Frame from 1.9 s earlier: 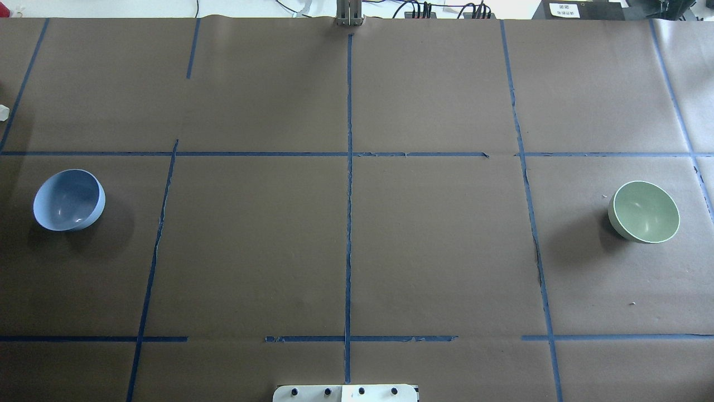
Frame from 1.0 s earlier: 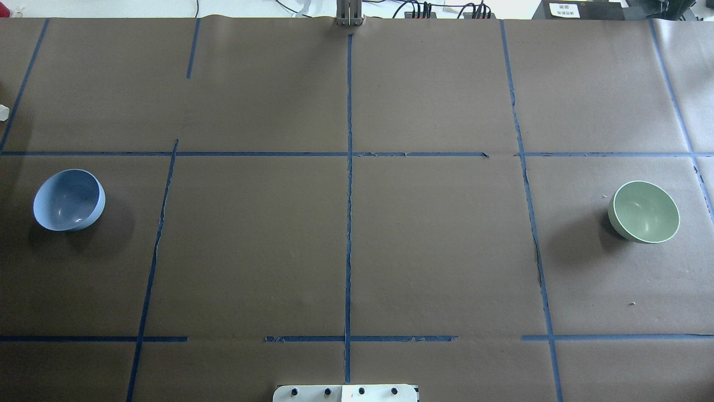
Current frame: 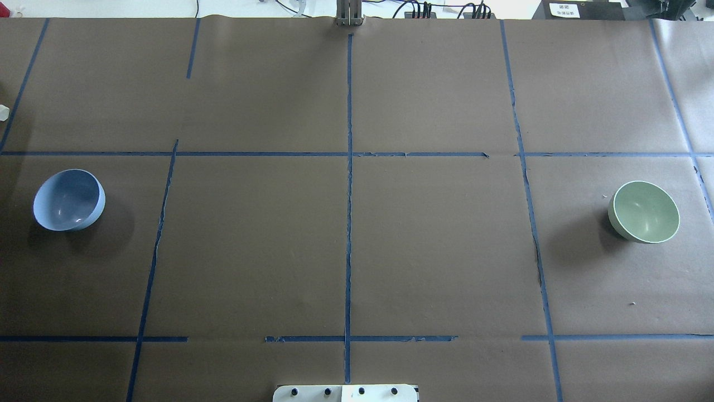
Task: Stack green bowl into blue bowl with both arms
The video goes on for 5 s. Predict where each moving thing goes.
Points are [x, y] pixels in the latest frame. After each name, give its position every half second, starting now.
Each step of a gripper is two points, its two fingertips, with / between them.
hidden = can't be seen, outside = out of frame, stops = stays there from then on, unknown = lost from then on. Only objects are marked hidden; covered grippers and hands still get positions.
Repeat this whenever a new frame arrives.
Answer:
blue bowl: [69, 200] [69, 200] [69, 200] [94, 185] [118, 170] [151, 158] [251, 170] [342, 184] [346, 195] stops
robot's left gripper: outside outside/[8, 173] [11, 207]/[53, 202] [24, 214]/[55, 210] [52, 216]/[54, 216] [126, 171]/[128, 170] [252, 175]/[254, 174] [312, 199]/[314, 198] [310, 208]/[329, 201] [282, 190]/[322, 172] [219, 175]/[266, 159]

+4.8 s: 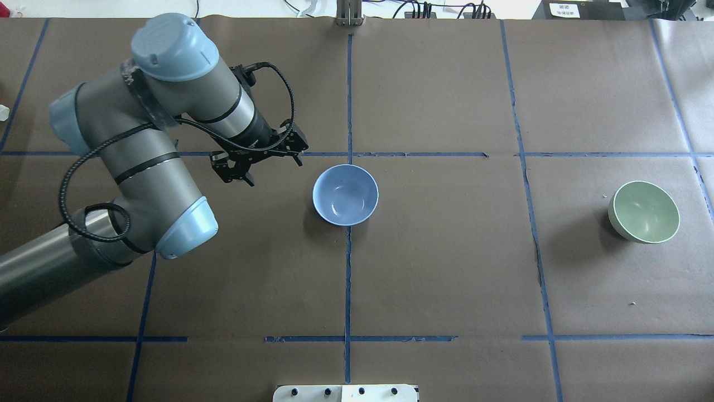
green bowl: [644, 212] [644, 212] [644, 212] [644, 212] [644, 212] [643, 211] [640, 204] [616, 169] [547, 120] [444, 118] [370, 141]
robot's left gripper: [254, 181]/[297, 162] [184, 172]/[235, 157] [161, 169]/[213, 154] [151, 165]/[204, 152] [147, 164]/[200, 151] [147, 165]/[200, 152] [148, 165]/[200, 152] [144, 164]/[197, 151] [102, 148]/[154, 148] [3, 118]/[53, 129] outside
robot's right gripper: outside outside [675, 201]/[713, 206] [647, 214]/[680, 219] [645, 215]/[674, 220] [652, 216]/[673, 219] [660, 213]/[662, 214] [635, 180]/[637, 180] [561, 132]/[562, 132] [465, 128]/[467, 128] [393, 153]/[395, 154]

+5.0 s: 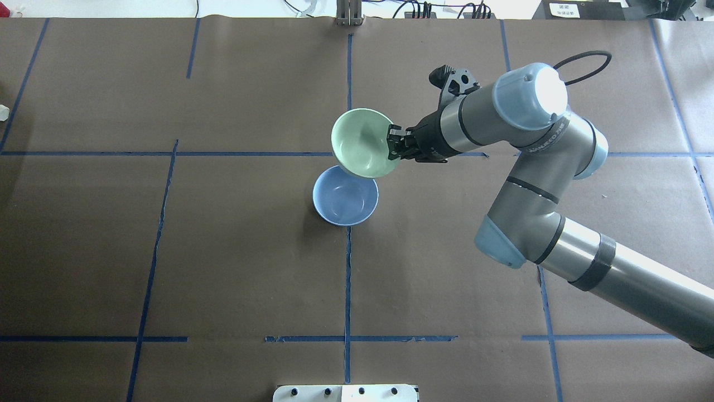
green bowl: [365, 143] [347, 169] [343, 182] [342, 193] stops
robot's right gripper: [391, 156]/[392, 156] [373, 179]/[374, 180] [368, 190]/[370, 191] [361, 188]/[379, 192] [366, 171]/[406, 182] [434, 141]/[476, 145] [562, 121]/[602, 116] [667, 131]/[707, 120] outside outside outside

